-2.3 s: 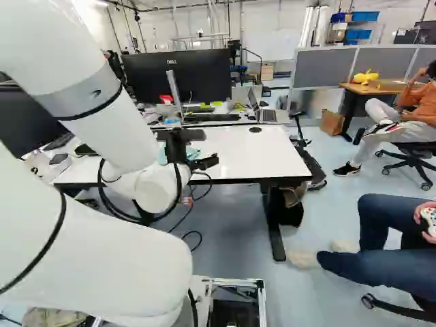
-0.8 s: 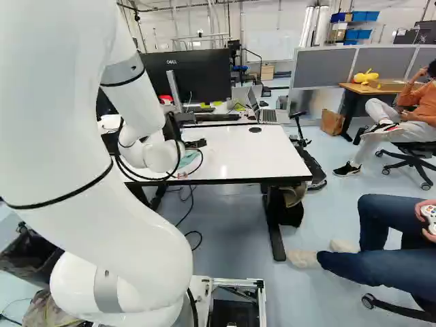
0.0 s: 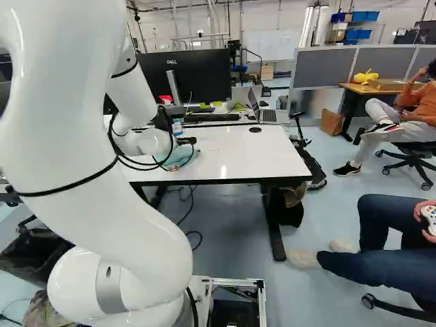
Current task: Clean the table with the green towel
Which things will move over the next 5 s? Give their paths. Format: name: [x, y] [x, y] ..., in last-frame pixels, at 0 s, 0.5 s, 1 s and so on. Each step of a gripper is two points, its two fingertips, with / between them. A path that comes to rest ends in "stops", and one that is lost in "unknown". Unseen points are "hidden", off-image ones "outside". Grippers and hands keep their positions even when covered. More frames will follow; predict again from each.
green towel: [177, 157] [177, 157] [177, 157] [177, 156] [178, 153] [178, 150] [185, 144] [194, 139] [199, 134] [201, 131] [203, 132]
black robot gripper: [159, 144]/[195, 141] [160, 148]/[193, 146] [165, 151]/[189, 149] [171, 150]/[185, 149] [173, 147]/[183, 147] [175, 144]/[181, 144] [183, 139]/[187, 139] [191, 133]/[196, 133] [197, 128]/[201, 128] [200, 126]/[204, 126] [201, 127]/[205, 127]

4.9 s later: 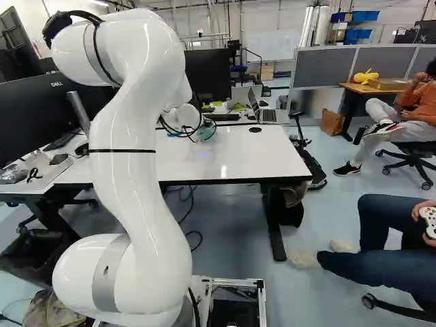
green towel: [202, 131] [204, 135] [204, 137] [204, 138] [206, 137] [208, 136] [210, 136] [215, 135] [213, 138] [206, 140] [204, 139]
black robot gripper: [201, 127]/[205, 127] [202, 130]/[206, 130] [203, 133]/[207, 133] [203, 134]/[207, 134] [205, 133]/[209, 133] [207, 132]/[211, 132] [208, 131]/[213, 131] [214, 131]/[218, 131] [211, 134]/[215, 134] [204, 136]/[208, 136] [203, 135]/[207, 135]

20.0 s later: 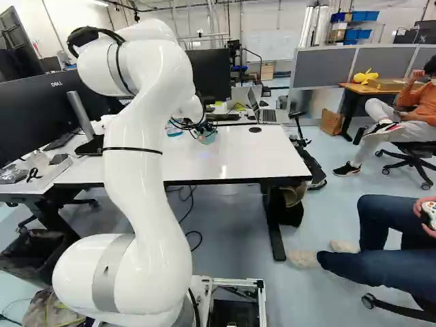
green towel: [206, 136] [202, 136] [199, 136] [197, 136] [195, 138] [195, 139] [202, 136] [210, 136] [217, 137] [219, 139] [219, 141]
black robot gripper: [206, 132]/[210, 132] [201, 132]/[205, 132] [197, 132]/[201, 132] [196, 131]/[200, 131] [194, 133]/[198, 133] [193, 134]/[198, 134] [201, 130]/[205, 130] [209, 130]/[213, 130] [216, 132]/[220, 132] [218, 134]/[222, 134] [218, 136]/[222, 136]

